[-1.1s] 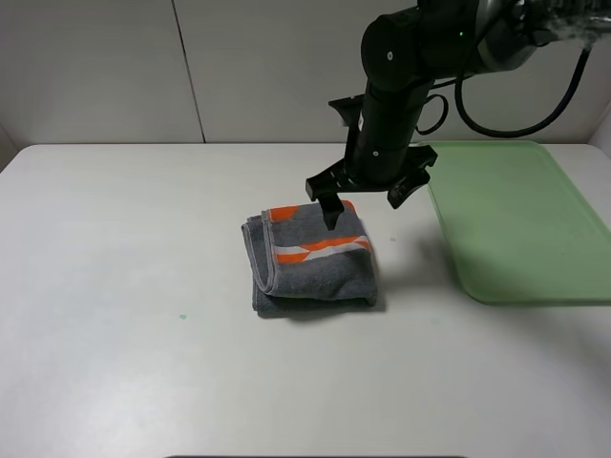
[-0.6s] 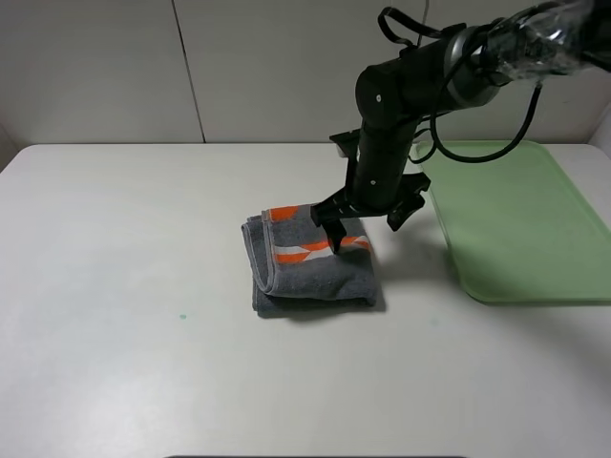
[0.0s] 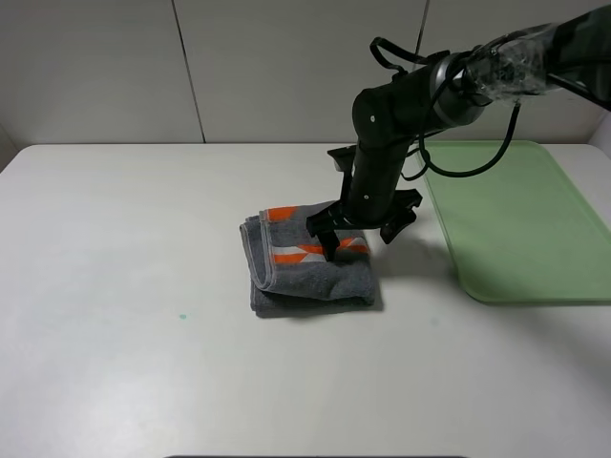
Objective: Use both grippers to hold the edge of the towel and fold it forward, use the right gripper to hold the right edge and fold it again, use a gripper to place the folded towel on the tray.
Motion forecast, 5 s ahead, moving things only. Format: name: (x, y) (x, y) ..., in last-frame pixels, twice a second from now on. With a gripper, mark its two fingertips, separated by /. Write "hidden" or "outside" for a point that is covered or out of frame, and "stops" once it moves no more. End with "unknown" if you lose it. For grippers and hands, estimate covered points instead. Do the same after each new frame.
folded grey towel with orange stripes: (309, 259) (314, 258) (320, 255) (327, 247) (382, 232) (433, 212) (474, 195) (496, 199) (518, 203) stops
black robot gripper: (329, 260)/(387, 242) (341, 256)/(363, 248) (349, 250)/(356, 246) (356, 236)/(362, 233) (409, 218)/(415, 215) (460, 201)/(467, 197) (498, 183)/(514, 179) (511, 182)/(550, 179) (523, 181)/(585, 179) (526, 177)/(597, 176) (527, 172)/(604, 172)

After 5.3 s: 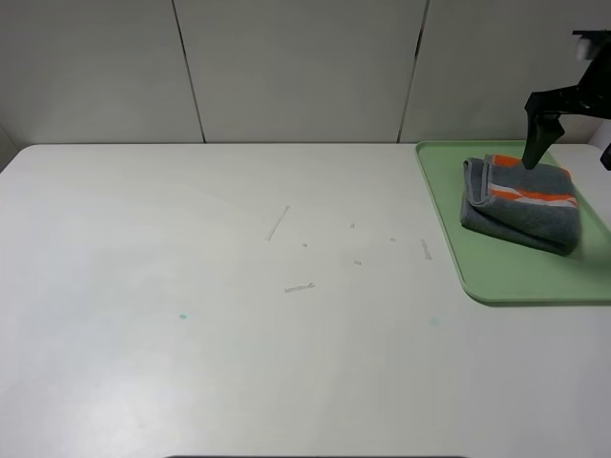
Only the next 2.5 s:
black robot gripper: (528, 169)/(608, 170) (564, 201)/(609, 204) outside outside outside outside

